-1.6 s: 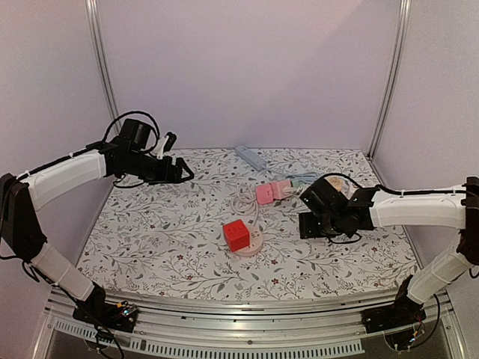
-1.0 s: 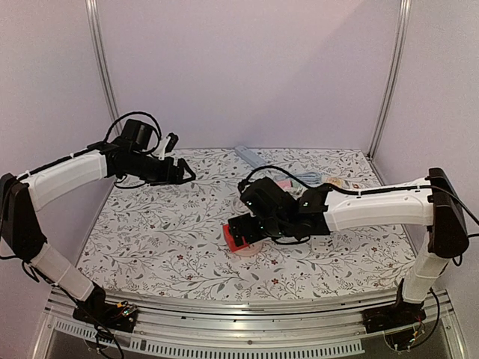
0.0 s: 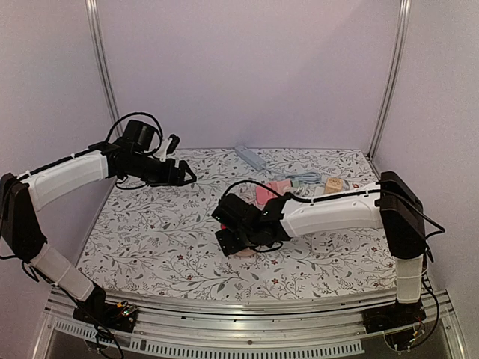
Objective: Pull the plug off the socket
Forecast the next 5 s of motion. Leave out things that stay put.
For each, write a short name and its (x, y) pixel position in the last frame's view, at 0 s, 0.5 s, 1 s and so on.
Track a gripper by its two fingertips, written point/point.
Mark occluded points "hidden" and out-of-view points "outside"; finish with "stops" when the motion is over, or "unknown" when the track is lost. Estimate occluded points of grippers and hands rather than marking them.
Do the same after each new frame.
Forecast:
red cube plug adapter: (233, 236) (234, 232) (235, 228) (231, 225) (229, 227) (226, 230) (227, 230) (227, 228) stops
round pale pink socket: (243, 242) hidden hidden hidden (234, 238) (234, 241) (234, 241) (231, 239) stops
robot's left gripper: (175, 181)/(196, 180) (177, 182)/(198, 181) (194, 197)/(212, 195) (209, 217)/(225, 211) (221, 221)/(231, 215) (225, 225)/(234, 218) (226, 225)/(232, 221) stops
robot's right gripper: (222, 242)/(244, 233) (226, 240)/(243, 233) (230, 236)/(247, 230) (223, 233)/(239, 225) (220, 236)/(237, 227) (219, 238)/(235, 229) (220, 237)/(237, 228) (221, 233)/(238, 227) (224, 227)/(238, 226) (223, 227)/(238, 226) (221, 231)/(237, 225)

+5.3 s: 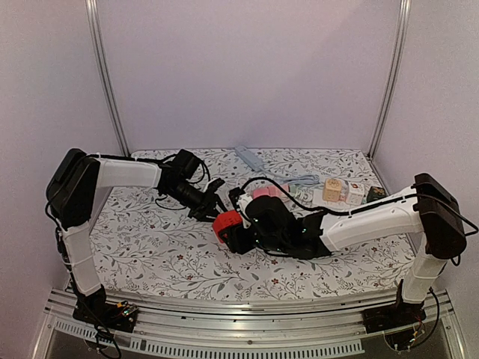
red cube plug adapter: (228, 226) (229, 224) (229, 223) (229, 223) (229, 224) (229, 224) (230, 224) (230, 223) (231, 221) (250, 208) (293, 223)
round pale pink socket: (232, 236) (230, 234) (229, 233) (229, 233) (230, 233) (229, 233) (228, 233) (228, 234) (226, 235) (223, 232) (213, 223)
robot's left gripper: (225, 222)/(230, 219) (225, 221)/(230, 218) (225, 221)/(230, 218) (225, 220)/(230, 217) (225, 220)/(230, 217) (224, 220)/(229, 216) (224, 219)/(229, 216) (224, 220)/(228, 216) (222, 220)/(226, 217) (218, 221)/(223, 218) (206, 208)/(210, 205)
robot's right gripper: (222, 232)/(238, 225) (223, 230)/(239, 224) (225, 226)/(239, 224) (225, 226)/(239, 224) (223, 229)/(239, 224) (223, 230)/(239, 224) (225, 228)/(240, 224) (225, 228)/(239, 224) (222, 229)/(238, 223) (234, 215)/(251, 209) (293, 229)/(312, 224)

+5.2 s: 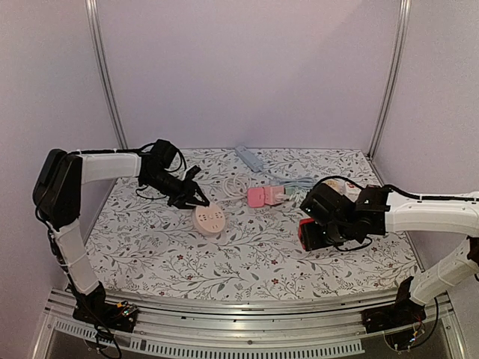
red cube plug adapter: (311, 233) (312, 250) (305, 251) (302, 245) stops
round pale pink socket: (209, 219) (206, 220) (204, 222) (203, 222) (202, 222) (198, 226) (195, 233) (195, 233) (196, 233) (196, 233) (200, 229)
bright pink flat plug adapter: (256, 197) (254, 197) (253, 197) (253, 197) (252, 198) (250, 198) (249, 198) (249, 198) (249, 197) (248, 195) (244, 190)
light pink cube socket: (274, 195) (272, 195) (271, 196) (271, 196) (270, 196) (268, 197) (267, 197) (267, 197) (267, 196) (266, 194) (262, 190)
coiled pale pink cord: (237, 187) (234, 187) (231, 188) (231, 188) (231, 189) (228, 191) (227, 196) (227, 196) (227, 196) (225, 196) (223, 193)
robot's left gripper: (202, 207)/(207, 204) (200, 207)/(205, 204) (198, 208)/(203, 206) (197, 208)/(203, 206) (195, 208)/(201, 206) (192, 212)/(199, 211) (181, 214)/(198, 211) (176, 202)/(195, 200) (177, 202)/(195, 200) (178, 202)/(196, 200) (183, 204)/(202, 203)
robot's right gripper: (303, 238)/(322, 234) (303, 253)/(322, 250) (297, 254)/(315, 250) (289, 249)/(313, 243) (285, 231)/(313, 225) (266, 200)/(291, 198) (262, 200)/(283, 198) (261, 193)/(280, 191) (262, 194)/(277, 192) (260, 194)/(275, 191) (259, 191)/(270, 189)

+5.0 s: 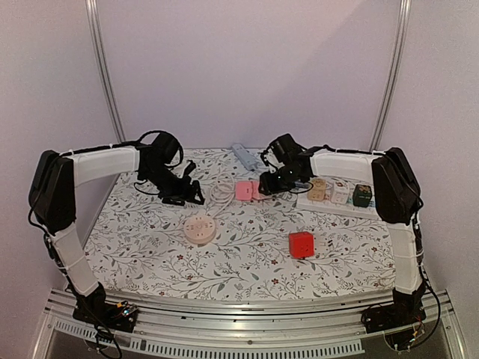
round pale pink socket: (200, 229) (201, 226) (201, 226) (201, 226) (201, 226) (198, 228) (178, 245) (168, 255) stops
bright pink flat plug adapter: (244, 190) (244, 188) (244, 188) (244, 188) (244, 188) (244, 192) (241, 218) (235, 232) stops
light pink cube socket: (262, 190) (262, 189) (262, 189) (262, 189) (262, 189) (262, 193) (260, 217) (256, 231) stops
blue-grey power strip: (245, 156) (246, 159) (246, 159) (246, 159) (246, 159) (247, 160) (249, 169) (246, 176) stops
white power strip with three cube adapters: (339, 200) (339, 200) (339, 200) (338, 200) (338, 200) (338, 201) (336, 206) (330, 210) stops
coiled pale pink cord: (222, 193) (223, 191) (223, 191) (223, 191) (223, 191) (223, 195) (218, 218) (211, 232) stops
robot's left gripper: (185, 204)/(203, 203) (199, 208)/(216, 208) (199, 208)/(216, 208) (199, 208)/(216, 208) (199, 208)/(216, 208) (199, 209)/(217, 208) (213, 214)/(228, 214) (222, 219)/(233, 219) (225, 226)/(235, 226) (228, 230)/(238, 230) (230, 229)/(239, 229)
robot's right gripper: (259, 191)/(270, 190) (259, 197)/(276, 194) (253, 185)/(274, 182) (255, 186)/(275, 183) (255, 184)/(272, 182) (255, 185)/(270, 183) (253, 212)/(268, 208) (248, 226)/(263, 222) stops

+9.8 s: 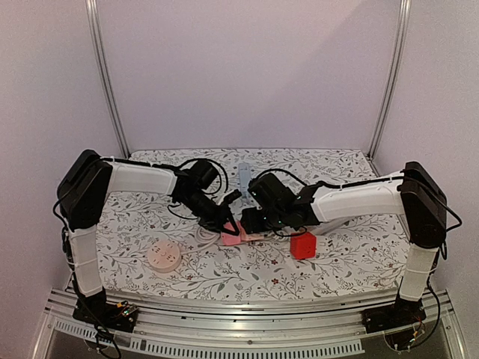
round pale pink socket: (164, 257) (164, 256) (166, 256) (167, 255) (175, 249) (177, 246) stops
bright pink flat plug adapter: (231, 234) (230, 234) (228, 233) (227, 232) (227, 230) (228, 226) (243, 232) (269, 249) (276, 257) (277, 260) (278, 262)
light pink cube socket: (251, 231) (252, 231) (253, 232) (254, 233) (254, 218) (252, 212) (251, 209) hidden hidden hidden hidden
coiled pale pink cord: (207, 236) (208, 235) (210, 235) (212, 234) (212, 221) (211, 214) (210, 210) hidden hidden hidden hidden
robot's left gripper: (234, 233)/(237, 233) (233, 235)/(236, 235) (233, 236)/(236, 235) (230, 232)/(233, 232) (230, 230)/(233, 229) (226, 222)/(229, 222) (244, 227)/(248, 228) (275, 248)/(279, 249) (276, 249)/(283, 251) (270, 244)/(287, 250) (243, 211)/(262, 214)
robot's right gripper: (244, 222)/(262, 219) (242, 225)/(258, 221) (243, 225)/(259, 220) (247, 224)/(264, 221) (247, 209)/(264, 208) (241, 197)/(264, 195) (253, 171)/(281, 169) (295, 179)/(324, 180) (299, 183)/(329, 184) (299, 187)/(328, 188) (289, 191)/(316, 187)

